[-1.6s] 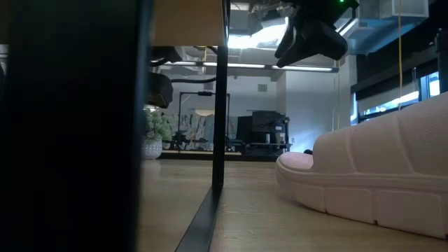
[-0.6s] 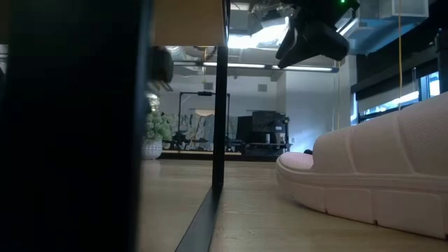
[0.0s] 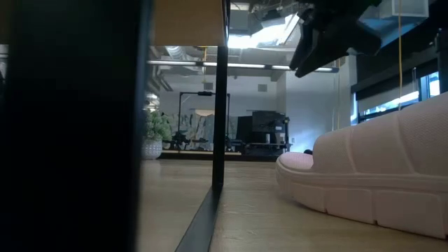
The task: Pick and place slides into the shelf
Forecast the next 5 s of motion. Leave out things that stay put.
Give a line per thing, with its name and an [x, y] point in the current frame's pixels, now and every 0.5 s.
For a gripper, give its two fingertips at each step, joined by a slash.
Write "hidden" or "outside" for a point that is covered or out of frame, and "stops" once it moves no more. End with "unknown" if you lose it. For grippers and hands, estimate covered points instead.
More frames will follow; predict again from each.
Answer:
pink slide sandal: [392, 168] [392, 168] [392, 168] [392, 168] [392, 168] [392, 168] [392, 168] [386, 168] [370, 168] [359, 115] [333, 60]
robot's right gripper: [297, 75]/[292, 69] [321, 18]/[305, 12] [337, 17]/[311, 9] outside outside outside outside [425, 122]/[380, 101] [374, 112]/[372, 111] [368, 67]/[368, 66] [308, 27]/[308, 27]

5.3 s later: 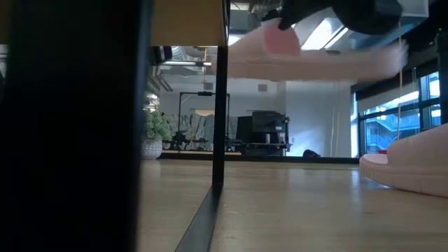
pink slide sandal: [302, 57] [288, 39] [281, 40] [274, 41] [267, 42] [262, 37] [257, 32] [253, 29] hidden hidden hidden
robot's left gripper: [201, 24]/outside [199, 51]/[201, 28] [200, 51]/[202, 28] [200, 51]/[202, 28] [201, 51]/[202, 29] [200, 51]/[201, 28] [194, 51]/[195, 39] [195, 42]/[195, 38] [196, 15]/[195, 11] [139, 3]/outside outside
robot's right gripper: [284, 27]/[284, 26] [280, 14]/[279, 14] [278, 13]/[278, 13] [258, 15]/[258, 15] [256, 14]/[256, 14] [242, 4]/[242, 4] [238, 3]/[238, 3] [236, 6]/outside outside outside outside

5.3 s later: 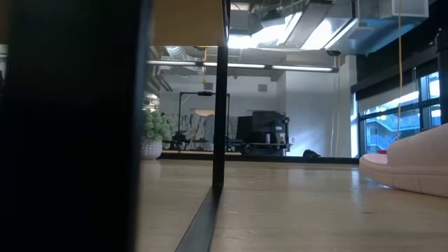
wooden shelf with black metal frame: [94, 112] [94, 112] [94, 112] [94, 112] [94, 112] [94, 112] [95, 112] [97, 112] [97, 112] [97, 112] [109, 112]
robot's left gripper: outside outside outside outside [81, 24]/outside [119, 41]/[114, 2] [157, 8]/outside outside outside outside [126, 1]/outside

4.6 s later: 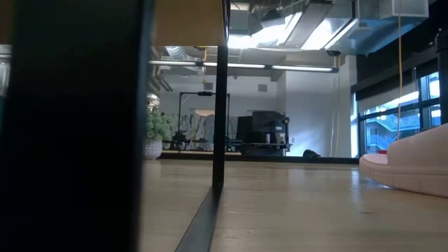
wooden shelf with black metal frame: [97, 112] [112, 112] [129, 112] [139, 112] stops
robot's left gripper: outside [120, 4]/outside [89, 0]/outside outside outside outside outside [146, 8]/outside outside outside outside
robot's right gripper: outside outside outside outside outside outside outside outside outside [331, 2]/[327, 1] [390, 43]/[375, 41]

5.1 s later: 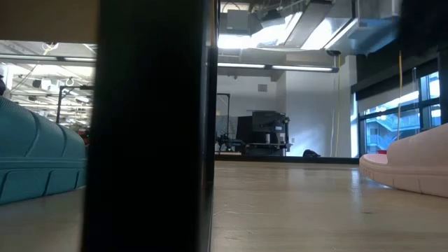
pink slide sandal: [426, 164] [426, 164] [426, 164] [419, 163] [417, 163] [415, 161] [409, 148] [406, 102] [343, 22] [302, 14] [292, 12]
robot's left gripper: outside outside outside outside outside outside outside [179, 2]/outside [199, 43]/[201, 18] [222, 42]/[223, 17] [226, 43]/[227, 15]
robot's right gripper: [418, 54]/[398, 52] outside outside outside outside outside/[436, 140] [427, 145]/[425, 144] [396, 92]/[395, 91] [303, 22]/[303, 21] [271, 9]/[271, 8] [263, 7]/[263, 7]

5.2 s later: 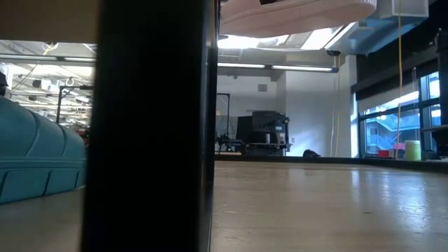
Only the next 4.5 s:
pink slide sandal: [288, 12] [278, 9] [272, 9] [249, 5] hidden hidden hidden hidden hidden hidden
robot's left gripper: [228, 39]/[228, 14] [228, 30]/[228, 26] [225, 32]/[225, 28] [219, 32]/[219, 28] outside outside outside outside [161, 12]/outside [165, 15]/outside
robot's right gripper: [261, 6]/[261, 6] [260, 5]/[259, 3] outside outside outside outside outside outside outside outside

